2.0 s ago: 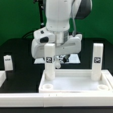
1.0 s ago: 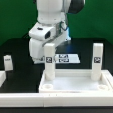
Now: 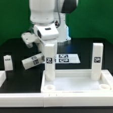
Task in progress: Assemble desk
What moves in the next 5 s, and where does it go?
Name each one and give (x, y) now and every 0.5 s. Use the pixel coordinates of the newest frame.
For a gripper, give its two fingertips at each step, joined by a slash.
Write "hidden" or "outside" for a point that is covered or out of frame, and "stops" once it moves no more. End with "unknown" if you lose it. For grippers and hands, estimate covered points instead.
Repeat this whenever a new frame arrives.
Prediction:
white desk leg: (35, 61) (29, 60) (31, 61) (32, 62) (33, 63) stops
gripper: (42, 59)/(39, 56) (37, 58)/(32, 56) (40, 61)/(35, 59) (41, 59)/(32, 52) (37, 57)/(33, 49) (27, 55)/(34, 46) (25, 54)/(36, 47) (24, 54)/(39, 51) (27, 54)/(41, 55) (29, 55)/(42, 58) (27, 55)/(39, 57)

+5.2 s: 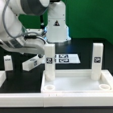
white desk leg: (33, 63) (33, 63) (33, 63) (33, 63) (32, 58) (29, 47) (24, 41) (21, 39) (37, 32) (54, 30) (83, 41)
gripper: (27, 56)/(40, 57) (20, 56)/(33, 57) (24, 59)/(36, 61) (23, 62)/(36, 65) (27, 62)/(32, 63) (23, 46)/(29, 46) (19, 39)/(26, 39) (16, 31)/(24, 30) (29, 23)/(39, 23) (49, 19)/(59, 18) (77, 29)/(87, 28)

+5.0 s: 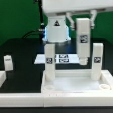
white desk leg: (83, 41) (83, 42) (94, 51) (103, 58) (109, 63) (107, 68) (107, 69) (106, 70) (106, 70) (106, 70) (107, 71)
gripper: (77, 29)/(87, 28) (77, 31)/(88, 30) (93, 43)/(103, 42) (104, 48)/outside (104, 52)/outside (102, 57)/(112, 57) (102, 58)/(112, 57) (98, 59)/outside (95, 55)/outside (99, 58)/outside (102, 60)/outside

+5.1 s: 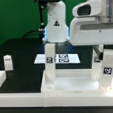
white desk leg: (107, 71) (107, 70) (107, 70) (107, 70) (107, 70) (108, 70) (106, 70) (105, 70) (105, 70) (105, 71) (106, 71)
gripper: (102, 60)/outside (108, 58)/outside (107, 59)/outside (98, 59)/outside (99, 58)/outside (104, 57)/outside (106, 57)/outside (107, 58)/(111, 60) (102, 57)/outside (97, 59)/outside (97, 60)/outside

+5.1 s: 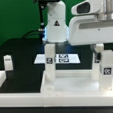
gripper: (101, 60)/outside (103, 59)/(112, 60) (105, 58)/(111, 60) (97, 57)/outside (97, 59)/outside (103, 58)/outside (107, 58)/outside (106, 58)/outside (98, 58)/outside (96, 60)/outside (101, 60)/(112, 61)

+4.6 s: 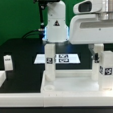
gripper: (99, 60)/outside (101, 60)/(112, 61) (101, 59)/(107, 61) (106, 59)/(105, 61) (105, 56)/outside (99, 57)/outside (105, 58)/outside (108, 58)/outside (111, 59)/outside (101, 58)/outside (97, 60)/outside

